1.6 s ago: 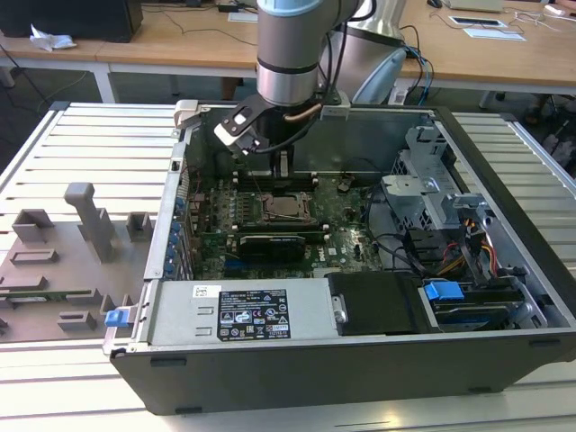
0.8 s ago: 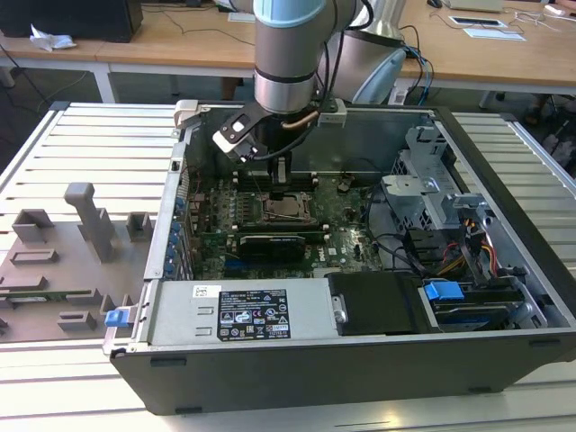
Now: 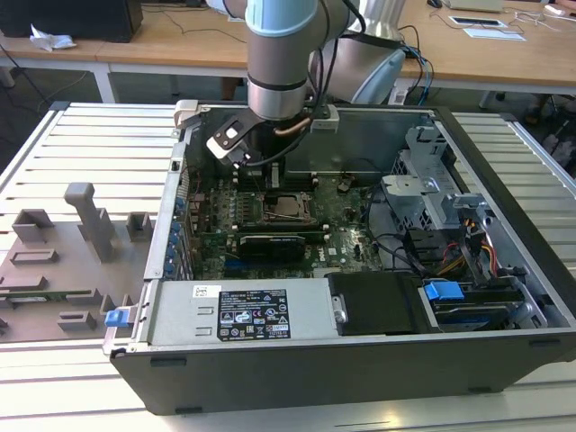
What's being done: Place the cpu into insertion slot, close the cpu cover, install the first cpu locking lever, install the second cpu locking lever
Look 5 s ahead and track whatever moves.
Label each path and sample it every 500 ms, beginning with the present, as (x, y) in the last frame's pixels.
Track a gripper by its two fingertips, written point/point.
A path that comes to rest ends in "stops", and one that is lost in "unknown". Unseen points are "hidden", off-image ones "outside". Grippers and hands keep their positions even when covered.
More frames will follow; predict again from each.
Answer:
gripper: (270, 204)/(270, 204) (273, 206)/(273, 206) (286, 206)/(286, 205) (288, 197)/(288, 197) (289, 191)/(289, 191) (289, 187)/(289, 186) (290, 181)/(290, 181) (290, 175)/(290, 175) (291, 171)/(291, 170) stops

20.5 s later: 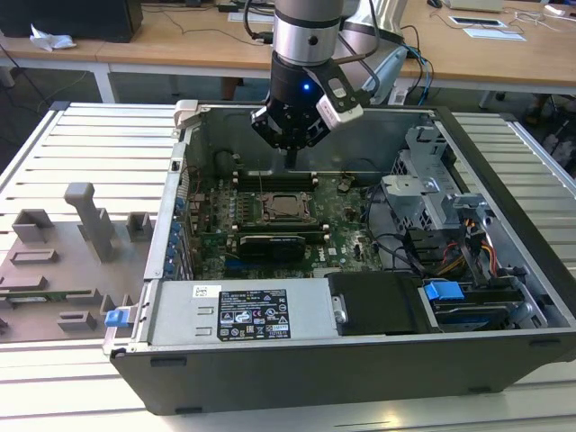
gripper: (289, 167)/(289, 167) (289, 167)/(289, 167) (281, 166)/(281, 167) (273, 166)/(273, 167) (265, 167)/(265, 167) (259, 169)/(259, 169) (254, 169)/(254, 169) (252, 172)/(252, 172) (251, 175)/(251, 175) (251, 171)/(251, 171) (252, 167)/(252, 168)

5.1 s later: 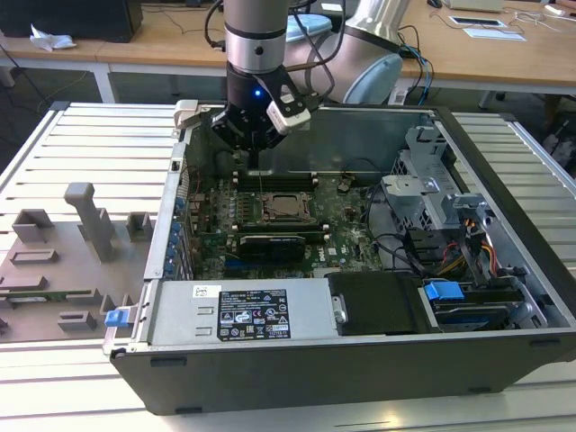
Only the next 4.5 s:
metal cpu locking lever: (260, 177) (272, 182) (280, 185) stops
gripper: (254, 167)/(254, 167) (259, 167)/(259, 167) (267, 168)/(267, 168) (268, 170)/(268, 170) (268, 173)/(267, 173) stops

